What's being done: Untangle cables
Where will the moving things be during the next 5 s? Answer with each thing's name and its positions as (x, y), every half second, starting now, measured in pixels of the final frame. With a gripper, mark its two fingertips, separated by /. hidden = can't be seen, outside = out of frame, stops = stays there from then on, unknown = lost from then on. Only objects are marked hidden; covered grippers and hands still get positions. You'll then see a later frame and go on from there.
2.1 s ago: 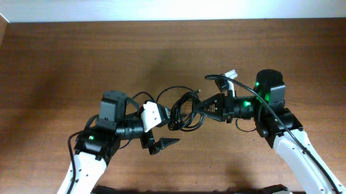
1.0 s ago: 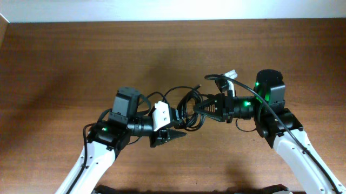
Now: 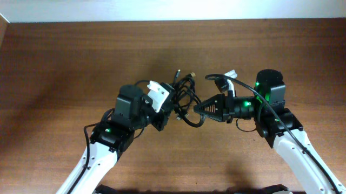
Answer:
black cable: (188, 101) (189, 109) stops
black cable: (183, 97) (183, 110) (182, 114) (182, 111) stops
black cable: (185, 100) (185, 113) (184, 117) (184, 114) stops
robot's left gripper: (175, 104)/(175, 104) (177, 112)/(177, 112) (179, 115)/(179, 115) (180, 109)/(180, 109) (180, 106)/(180, 106) (182, 109)/(182, 109) (177, 117)/(182, 127) (165, 113)/(178, 128) (147, 111)/(168, 131) (150, 109)/(170, 125) (164, 112)/(177, 130)
robot's right gripper: (195, 109)/(195, 109) (195, 108)/(195, 109) (193, 105)/(195, 110) (193, 104)/(195, 109) (194, 102)/(195, 104) (191, 102)/(191, 102) stops

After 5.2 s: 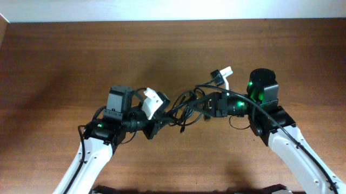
black cable: (190, 108) (185, 111) (180, 116) (170, 112) (160, 108) (159, 114) (161, 113) (167, 112) (165, 112) (166, 115) (177, 112)
black cable: (183, 110) (179, 111) (174, 113) (163, 108) (152, 104) (152, 109) (153, 108) (159, 109) (158, 109) (157, 111) (158, 113)
black cable: (185, 113) (182, 115) (177, 119) (167, 114) (157, 109) (158, 119) (161, 119) (165, 119) (164, 119) (164, 120) (170, 117)
robot's left gripper: (171, 117)/(173, 119) (167, 112)/(168, 113) (149, 110)/(149, 110) (132, 104)/(132, 104) (124, 91)/(124, 91) (128, 93)/(128, 93) (130, 96)/(130, 96) (141, 99)/(141, 99) (143, 100)/(143, 100) (142, 104)/(142, 104) (125, 118)/(125, 118)
robot's right gripper: (190, 105)/(190, 105) (190, 109)/(190, 109) (191, 117)/(191, 117) (190, 118)/(190, 118) (188, 109)/(191, 113) (187, 108)/(192, 113) (191, 112)/(202, 128) (195, 106)/(205, 127) (179, 112)/(185, 129) (177, 115)/(177, 115) (195, 99)/(195, 99)

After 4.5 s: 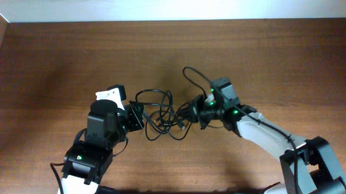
black cable: (166, 115) (178, 112) (189, 109) (189, 111) (189, 113) (189, 115) stops
black cable: (157, 112) (158, 113) (158, 114) (159, 117) (160, 120) (161, 123) (161, 123) (160, 123) (159, 123) stops
black cable: (164, 120) (171, 117) (177, 114) (175, 121) (174, 128) (173, 134) (173, 134) (173, 134) (173, 135) stops
robot's left gripper: (142, 105)/(142, 105) (124, 119)/(124, 119) (124, 124)/(124, 124) (128, 128)/(129, 127) (114, 135)/(138, 123) (114, 110)/(142, 106) (111, 108)/(140, 104) (103, 105)/(132, 108) (95, 109)/(125, 111) (90, 108)/(121, 109) (91, 109)/(122, 109)
robot's right gripper: (177, 113)/(177, 113) (196, 99)/(196, 99) (208, 92)/(208, 92) (217, 86)/(216, 90) (220, 85)/(219, 102) (222, 103)/(229, 111) (221, 115)/(238, 123) (185, 133)/(204, 126) (178, 138)/(198, 128) (168, 149)/(187, 137) (163, 146)/(181, 135)

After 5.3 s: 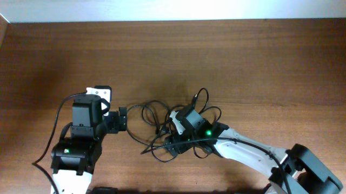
black cable: (190, 116) (188, 116) (187, 121) (194, 133) (209, 144) (208, 147) (208, 147) (208, 147) (208, 147) (211, 144) (217, 138)
black cable: (171, 138) (169, 138) (167, 139) (167, 143) (172, 150) stops
robot's right gripper: (164, 146)/(179, 137) (166, 141)/(167, 140) (162, 143)/(162, 143) (188, 132)/(190, 130) (193, 130)/(204, 119) (198, 147)/(221, 146) (172, 144)/(187, 148) (181, 133)/(195, 156) (179, 125)/(188, 154) (180, 102)/(181, 131) (214, 72)/(207, 100)

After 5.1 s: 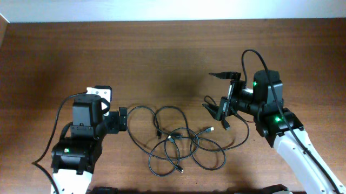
black cable: (218, 137) (217, 140) (214, 143) (213, 144) (213, 144) (213, 144) (213, 144) (214, 144) (225, 137) (234, 116) (236, 104)
black cable: (158, 130) (158, 130) (158, 130) (158, 130) (158, 130) (158, 130) (158, 130) (158, 130) (169, 129) (194, 125) (212, 124)
black cable: (173, 150) (173, 150) (173, 150) (173, 150) (173, 150) (173, 150) (173, 150) (173, 150) (184, 149) (196, 142) (201, 139)
robot's right gripper: (210, 75)/(204, 103) (207, 121)/(210, 150) (199, 118)/(202, 131) (230, 117)/(251, 137) (234, 133)/(247, 150) (236, 143)/(240, 148) (237, 132)/(248, 145) (242, 142)/(243, 142) (245, 128)/(245, 128) (271, 79)/(271, 79) (253, 47)/(253, 47)

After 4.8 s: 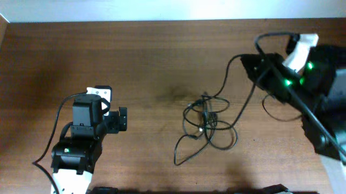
black cable: (230, 101) (242, 107) (253, 119) (256, 126) (255, 128) (253, 129) (254, 120) (257, 111) (260, 111) (270, 115) (285, 117)
black cable: (208, 121) (217, 126) (222, 129) (223, 130) (223, 131) (218, 125) (198, 115) (187, 110) (190, 110) (190, 112) (189, 115)
black cable: (196, 136) (207, 142) (218, 149) (222, 153) (223, 153) (219, 151) (210, 147) (206, 146) (206, 146) (205, 146) (204, 145)
robot's left gripper: (92, 109)/(122, 110) (92, 109)/(122, 110) (92, 109)/(122, 110) (139, 113)/(160, 123) (211, 125)/(222, 142) (214, 121)/(234, 134) (148, 114)/(170, 111) (154, 120)/(174, 119) (166, 115)/(182, 107) (153, 131)/(176, 124) (146, 136)/(170, 131)
robot's right gripper: (244, 57)/(244, 57) (273, 47)/(274, 47) (286, 69)/(286, 69) (282, 76)/(282, 76) (276, 78)/(276, 78) (269, 83)/(269, 83) (284, 90)/(284, 90) (296, 64)/(296, 64) (297, 69)/(297, 69) (338, 61)/(338, 61) outside

